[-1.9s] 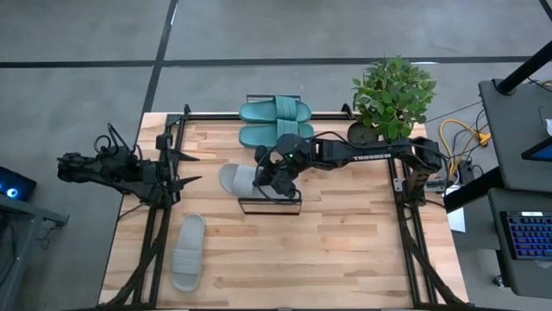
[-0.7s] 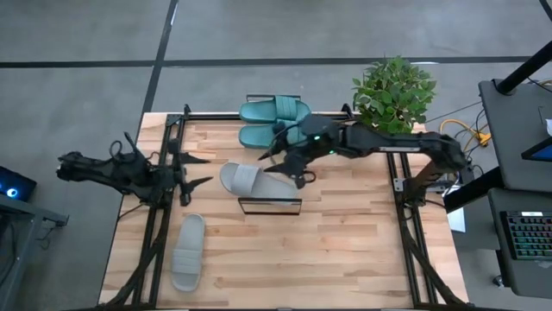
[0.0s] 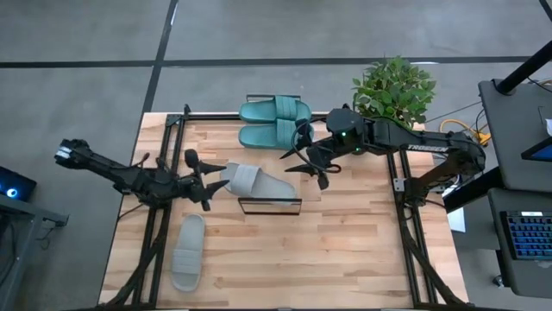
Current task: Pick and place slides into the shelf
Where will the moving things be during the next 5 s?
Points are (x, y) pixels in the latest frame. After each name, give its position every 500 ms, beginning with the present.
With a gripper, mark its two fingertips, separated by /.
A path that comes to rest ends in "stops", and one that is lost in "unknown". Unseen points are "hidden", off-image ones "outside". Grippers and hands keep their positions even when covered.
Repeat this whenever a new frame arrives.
robot's left gripper: (225, 167)/(228, 178) (215, 174)/(219, 184) (218, 188)/(221, 198) (219, 188)/(221, 197) (220, 181)/(222, 189) (221, 177)/(223, 185) (225, 177)/(227, 184) (226, 178)/(227, 182) (228, 181)/(228, 182) (227, 185)/(228, 186) (227, 188)/(227, 189)

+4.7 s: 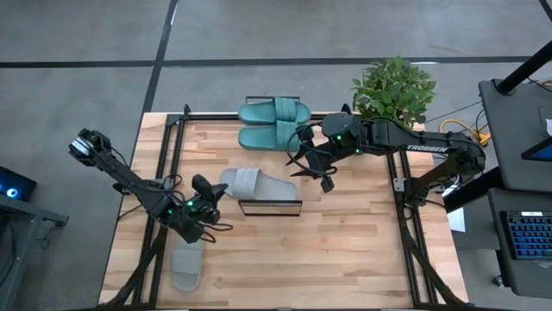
robot's left gripper: (227, 187)/(227, 189) (227, 189)/(227, 190) (227, 192)/(227, 193) (227, 194)/(227, 196) (227, 193)/(227, 203) (217, 190)/(218, 202) (201, 231)/(198, 244) (193, 246)/(193, 258) (192, 254)/(192, 265) (187, 260)/(187, 265) (180, 262)/(180, 262)

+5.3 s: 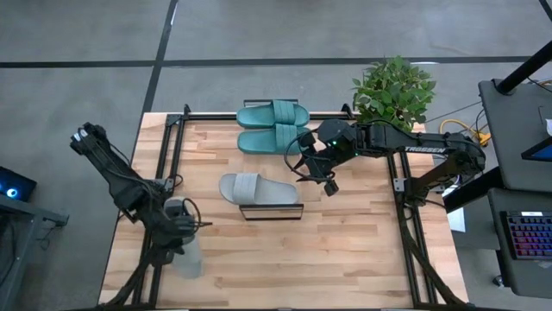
grey slide sandal: (183, 239) (207, 236) (217, 247) (224, 255) (229, 261) (233, 267) (235, 268) (239, 265) (243, 262) stops
robot's left gripper: (183, 253)/(183, 253) (202, 251)/(202, 251) (210, 260)/(210, 260) (217, 273)/(217, 273) (221, 278)/(221, 278) (220, 283)/(220, 283) (221, 283)/(221, 283) (224, 283)/(224, 283) (232, 273)/(232, 273) stops
robot's right gripper: (296, 181)/(292, 173) (295, 195)/(289, 188) (298, 218)/(292, 214) (289, 216)/(283, 209) (267, 221)/(256, 214) (254, 224)/(242, 217) (261, 239)/(248, 233) (260, 242)/(247, 236) (262, 243)/(249, 237) (263, 243)/(250, 237) (259, 242)/(253, 239)

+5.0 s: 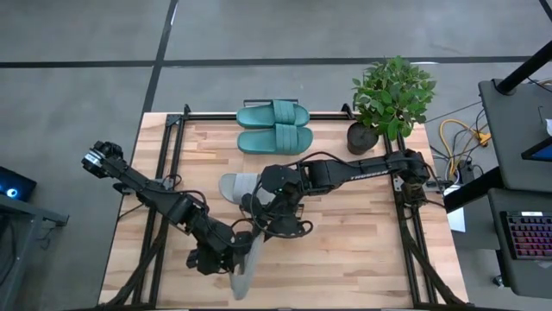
grey slide sandal: (247, 261) (244, 263) (235, 250) (225, 215) (234, 167) (245, 153) (246, 157) (253, 153) (260, 152) (260, 150) (261, 156)
robot's left gripper: (233, 271)/(233, 271) (234, 270)/(230, 272) (203, 258)/(192, 266) (195, 210)/(189, 221) (202, 189)/(200, 201) (197, 167)/(198, 179) (195, 166)/(196, 177) (197, 169)/(198, 180) (200, 172)/(201, 183) stops
robot's right gripper: (259, 242)/(253, 239) (257, 240)/(255, 239) (254, 234)/(252, 233) (249, 212)/(247, 211) (257, 167)/(256, 165) (264, 147)/(263, 145) (279, 159)/(278, 157) (288, 153)/(288, 151) (290, 158)/(290, 156) stops

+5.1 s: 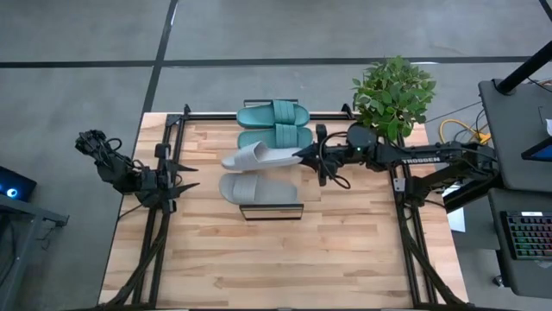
robot's left gripper: (201, 173)/(202, 184) (202, 173)/(203, 184) (202, 174)/(203, 185) (202, 174)/(203, 184) (202, 174)/(203, 185) (203, 175)/(204, 186) (202, 171)/(203, 182) (203, 163)/(206, 173) stops
robot's right gripper: (292, 159)/(292, 157) (295, 162)/(295, 160) (296, 163)/(296, 162) (297, 162)/(296, 152) (303, 165)/(302, 153) (310, 166)/(310, 153) (297, 174)/(296, 163) (288, 170)/(288, 169) (271, 178)/(271, 178) (259, 174)/(259, 174) (261, 173)/(261, 173)

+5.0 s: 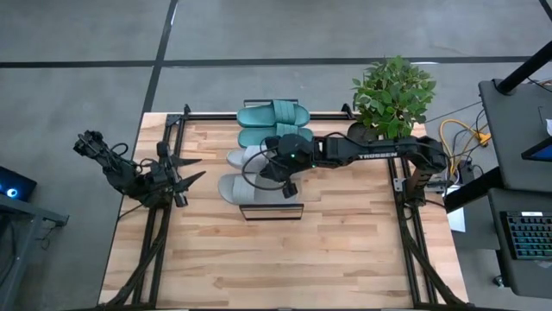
robot's right gripper: (261, 173)/(261, 173) (264, 172)/(264, 172) (267, 172)/(267, 172) (265, 170)/(265, 170) (272, 169)/(272, 169) (275, 170)/(275, 170) (276, 172)/(276, 172) (274, 171)/(274, 171) (262, 159)/(262, 159) (260, 160)/(260, 160) (261, 165)/(261, 165)

